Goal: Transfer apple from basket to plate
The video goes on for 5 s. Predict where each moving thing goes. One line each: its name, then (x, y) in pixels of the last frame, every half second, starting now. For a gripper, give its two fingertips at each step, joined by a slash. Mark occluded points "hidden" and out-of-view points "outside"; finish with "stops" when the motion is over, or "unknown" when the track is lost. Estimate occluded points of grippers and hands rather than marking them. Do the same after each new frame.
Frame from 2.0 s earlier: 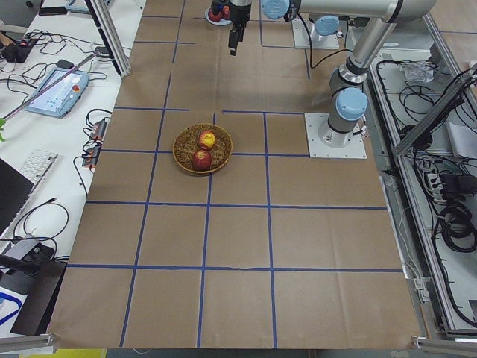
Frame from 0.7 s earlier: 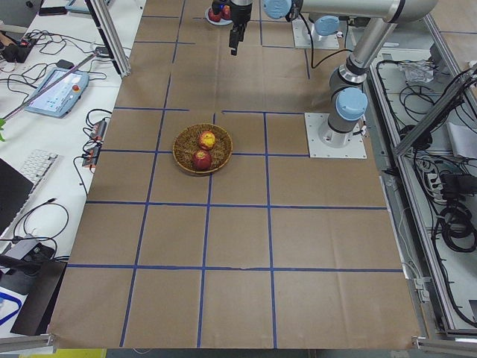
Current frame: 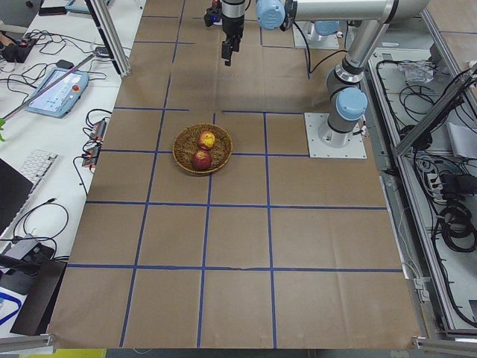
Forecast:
red-yellow apple: (206, 140) (206, 140) (206, 140) (206, 140) (206, 140) (205, 137) (203, 130) (204, 104) (205, 77) (207, 71) (210, 70)
robot's left gripper: (228, 67)/(236, 54) (209, 97)/(219, 83) (199, 123)/(208, 108) (197, 137)/(206, 122) (204, 145)/(212, 129) (206, 147)/(212, 135) (203, 140)/(207, 131) (204, 105)/(206, 97) (206, 83)/(206, 76) (208, 76)/(208, 70) (211, 75)/(211, 68)

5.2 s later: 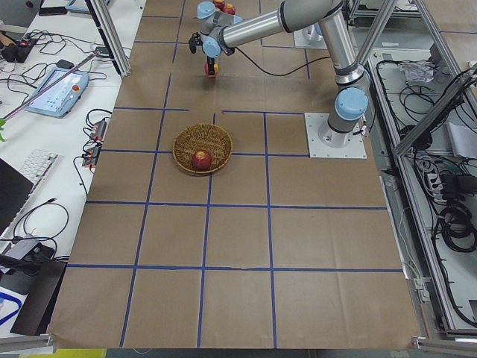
red-yellow apple: (212, 70) (212, 70) (212, 70) (212, 70) (212, 70) (212, 70) (212, 70) (212, 70) (212, 70) (211, 67) (210, 58)
robot's left gripper: (212, 75)/(212, 68) (213, 76)/(213, 68) (210, 68)/(210, 56) (209, 55)/(210, 42) (219, 52)/(223, 38) (223, 57)/(228, 43) (225, 61)/(230, 47) stops
robot's right gripper: outside outside outside outside outside (222, 23)/(223, 12) (215, 50)/(217, 39) (211, 69)/(213, 58) (210, 75)/(212, 65) (209, 76)/(211, 69) (208, 60)/(209, 53)

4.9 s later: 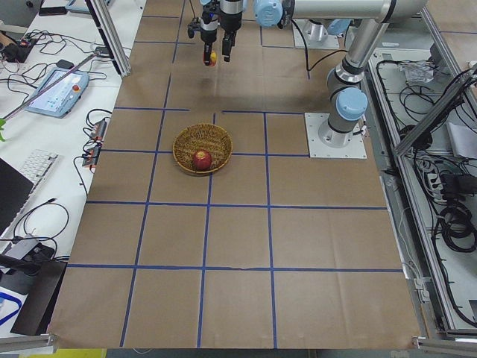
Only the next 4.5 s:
robot's right gripper: (208, 65)/(209, 59) (210, 27)/(210, 21) (216, 3)/outside (221, 3)/outside (220, 6)/(217, 1) (219, 6)/outside outside outside outside outside

